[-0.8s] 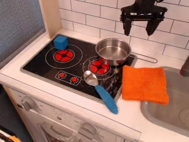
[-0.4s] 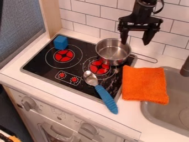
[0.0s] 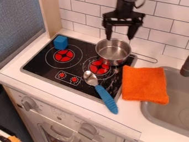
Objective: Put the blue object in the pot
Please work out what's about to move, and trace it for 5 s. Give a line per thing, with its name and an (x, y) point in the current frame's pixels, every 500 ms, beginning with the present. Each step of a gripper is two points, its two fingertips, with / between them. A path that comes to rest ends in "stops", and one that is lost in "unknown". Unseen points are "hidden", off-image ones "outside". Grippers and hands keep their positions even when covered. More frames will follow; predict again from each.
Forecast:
blue cube: (61, 42) (61, 42) (61, 42) (61, 42) (61, 42) (60, 43) (59, 43) (59, 39) (69, 31) (94, 23) (109, 35)
black robot gripper: (108, 40)/(130, 40) (75, 35)/(97, 35) (54, 34)/(75, 34) (51, 38)/(71, 39) (48, 42)/(67, 44) (50, 44)/(67, 46) (52, 47)/(66, 48) (53, 45)/(66, 45) (63, 38)/(76, 38) (87, 29)/(101, 30) (101, 40)/(116, 43)

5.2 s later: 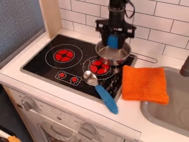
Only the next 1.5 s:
blue cube: (113, 41) (112, 45) (113, 48) (114, 51)
black robot gripper: (105, 46)/(120, 49) (104, 50)/(119, 54) (105, 51)/(122, 55) (106, 52)/(125, 56)

